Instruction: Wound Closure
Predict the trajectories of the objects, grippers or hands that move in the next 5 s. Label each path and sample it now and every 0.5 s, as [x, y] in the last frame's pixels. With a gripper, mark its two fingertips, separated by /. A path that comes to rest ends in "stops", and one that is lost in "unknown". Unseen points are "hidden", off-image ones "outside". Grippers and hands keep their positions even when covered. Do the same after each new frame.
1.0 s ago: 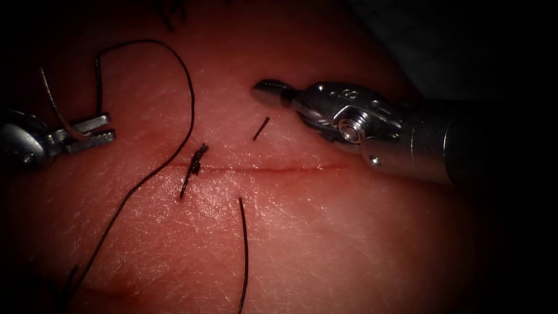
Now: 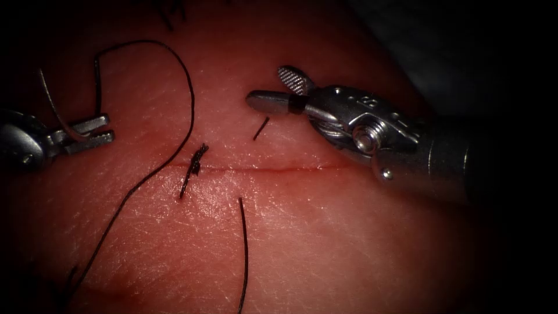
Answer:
curved suture needle: [70, 110] [67, 110] [65, 111] [65, 112] [64, 115] [64, 117] [65, 118] [66, 117] [67, 116] [65, 116] [69, 97]
left gripper: [108, 119]/[113, 136] [106, 119]/[112, 136] [105, 120]/[110, 137] [104, 120]/[110, 138] [103, 123]/[108, 141] [103, 125]/[108, 142] [104, 126]/[108, 143] [105, 125]/[110, 142] [106, 125]/[111, 141] [105, 124]/[110, 140] [105, 106]/[108, 124]
right gripper: [281, 68]/[247, 99] [269, 101]/[242, 133] [267, 110]/[239, 140] [253, 116]/[249, 123] [256, 97]/[252, 104] [258, 82]/[254, 89] [260, 69]/[256, 76] [258, 63]/[255, 70] [257, 57]/[254, 64] [287, 49]/[258, 80] [294, 87]/[266, 124]

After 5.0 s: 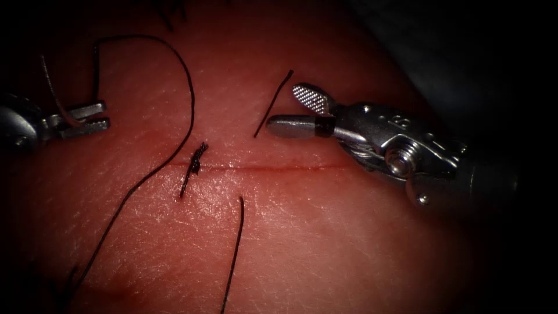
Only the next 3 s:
curved suture needle: [69, 97] [98, 85] [111, 76] [108, 73] [104, 78] [101, 83] [99, 85]
left gripper: [105, 106]/[108, 124] [117, 101]/[117, 118] [116, 89]/[112, 102] [110, 79]/[103, 88] [109, 77]/[104, 85] [108, 75]/[105, 81] [107, 74]/[106, 79]
right gripper: [294, 87]/[266, 124] [291, 131]/[263, 173] [284, 159]/[257, 203] [280, 167]/[252, 212] [279, 170]/[252, 215] [278, 173]/[251, 219] [278, 175]/[250, 221]

